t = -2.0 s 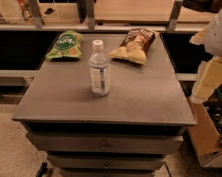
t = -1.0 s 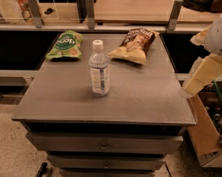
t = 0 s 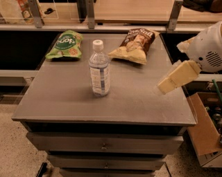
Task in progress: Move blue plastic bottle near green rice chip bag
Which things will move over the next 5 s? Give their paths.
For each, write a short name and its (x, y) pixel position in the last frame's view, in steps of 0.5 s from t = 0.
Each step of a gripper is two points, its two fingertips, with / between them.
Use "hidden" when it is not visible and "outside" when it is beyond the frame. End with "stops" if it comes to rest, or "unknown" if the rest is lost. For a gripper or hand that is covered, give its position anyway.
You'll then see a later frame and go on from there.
robot gripper with yellow fingers: (157, 91)/(179, 47) (148, 90)/(171, 49) (138, 90)/(161, 50) (126, 90)/(151, 50) (114, 89)/(142, 51) (105, 93)/(137, 56) (100, 92)/(131, 58) (96, 86)/(125, 55) (90, 81)/(119, 50) (85, 79)/(114, 46) (80, 77)/(109, 43)

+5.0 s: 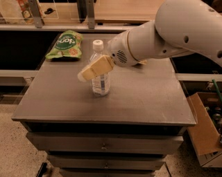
clear plastic bottle with blue label: (100, 69) (100, 69) (100, 69) (100, 68) (96, 66) (90, 63) (84, 60) (82, 55) (81, 50) (77, 40) (72, 37)
robot gripper with yellow fingers: (80, 77)/(109, 43) (82, 79)/(109, 44) (84, 77)/(106, 48) (88, 72)/(101, 53) (85, 68)/(96, 53) (79, 65)/(89, 50) (73, 61)/(83, 47) (72, 57)/(82, 43) (70, 52)/(80, 38) (67, 41)/(77, 29) (62, 37)/(71, 26)

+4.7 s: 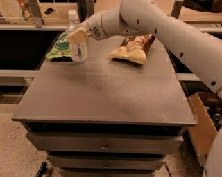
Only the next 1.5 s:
clear plastic bottle with blue label: (77, 38) (70, 36) (64, 36) (63, 43)
robot gripper with yellow fingers: (67, 38)/(76, 27) (59, 37)/(68, 26) (52, 37)/(62, 25) (51, 43)/(60, 31)

